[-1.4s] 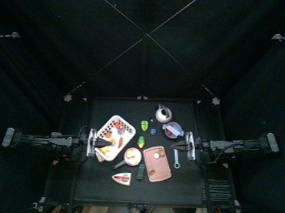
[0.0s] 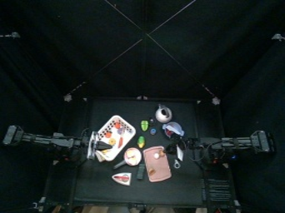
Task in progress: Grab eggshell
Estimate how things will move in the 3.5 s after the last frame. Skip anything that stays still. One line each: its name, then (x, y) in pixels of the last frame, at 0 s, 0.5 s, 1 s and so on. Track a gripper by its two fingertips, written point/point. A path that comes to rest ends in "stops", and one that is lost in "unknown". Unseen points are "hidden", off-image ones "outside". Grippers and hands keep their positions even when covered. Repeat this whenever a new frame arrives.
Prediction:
robot's right gripper: (164, 151)/(164, 151) (166, 143)/(167, 143) (169, 144)/(169, 144) (167, 146)/(167, 146) (164, 154)/(164, 154) (162, 160)/(163, 154) stops

